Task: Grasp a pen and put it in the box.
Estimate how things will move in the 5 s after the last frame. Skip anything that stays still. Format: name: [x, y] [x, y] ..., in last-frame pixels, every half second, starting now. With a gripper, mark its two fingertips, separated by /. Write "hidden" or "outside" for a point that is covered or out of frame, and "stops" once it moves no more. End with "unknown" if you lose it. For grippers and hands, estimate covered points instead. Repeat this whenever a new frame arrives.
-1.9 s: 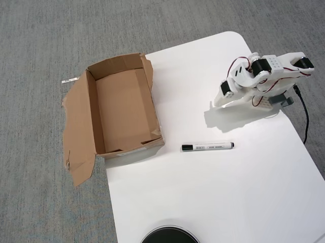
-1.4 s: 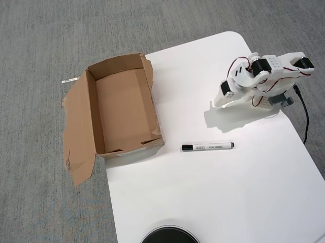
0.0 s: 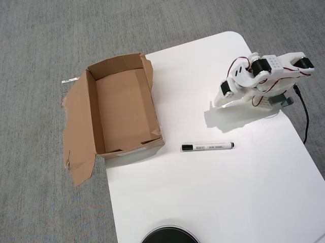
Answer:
gripper: [216, 105]/[216, 105] [216, 105]/[216, 105] [215, 101]/[215, 101] [210, 93]/[209, 93] [199, 90]/[199, 90] [193, 104]/[193, 104] [191, 103]/[191, 103] [194, 112]/[194, 112] [194, 112]/[194, 112] [203, 124]/[203, 124] [205, 132]/[205, 132]

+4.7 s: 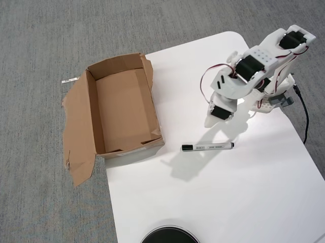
white marker pen with black cap: [208, 147] [208, 147] [208, 147] [208, 147] [208, 147] [208, 147] [208, 147] [208, 144] [208, 140] [203, 138] [190, 134]
gripper: [205, 127]/[205, 127] [207, 135]/[207, 135] [205, 140]/[204, 146] [206, 140]/[204, 153] [208, 140]/[206, 153] [210, 139]/[208, 152] [210, 139]/[208, 152] [210, 139]/[209, 145] [210, 139]/[210, 141] [207, 140]/[207, 142] [201, 141]/[200, 143]

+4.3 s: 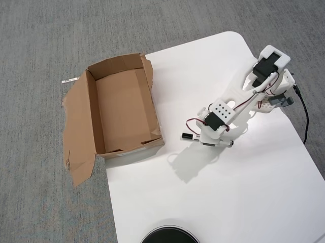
white marker pen with black cap: [208, 140] [195, 136] [183, 132] [168, 117] [151, 88] [136, 86] [124, 85] [121, 86] [123, 92] [124, 96] [127, 102]
gripper: [210, 139]/[209, 141] [206, 140]/[206, 142] [190, 143]/[190, 145] [167, 121]/[167, 123] [152, 93]/[151, 94] [139, 93]/[138, 93] [122, 91]/[121, 92] [122, 90]/[120, 90] [124, 98]/[122, 97] [124, 99]/[123, 98] [125, 101]/[123, 100]

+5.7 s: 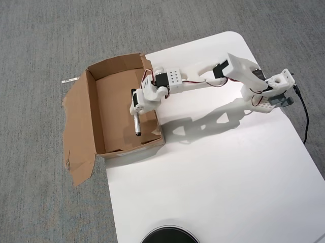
white marker pen with black cap: [136, 112] [136, 112] [121, 120] [106, 127] [103, 128] stops
gripper: [137, 115]/[135, 115] [137, 115]/[135, 115] [136, 116]/[128, 114] [136, 116]/[128, 114] [136, 116]/[131, 115] [131, 110]/[131, 110] [124, 96]/[123, 96] [142, 63]/[142, 62] [163, 29]/[163, 29] [179, 29]/[178, 29] [197, 40]/[197, 40]

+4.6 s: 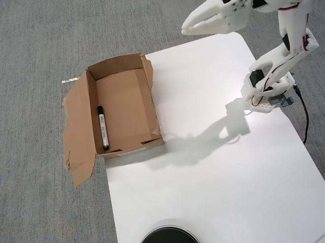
gripper: [182, 32]/[182, 31] [199, 42]/[199, 42] [211, 60]/[211, 59] [206, 75]/[206, 75] [203, 94]/[203, 94] [205, 107]/[205, 107] [216, 108]/[216, 108] stops

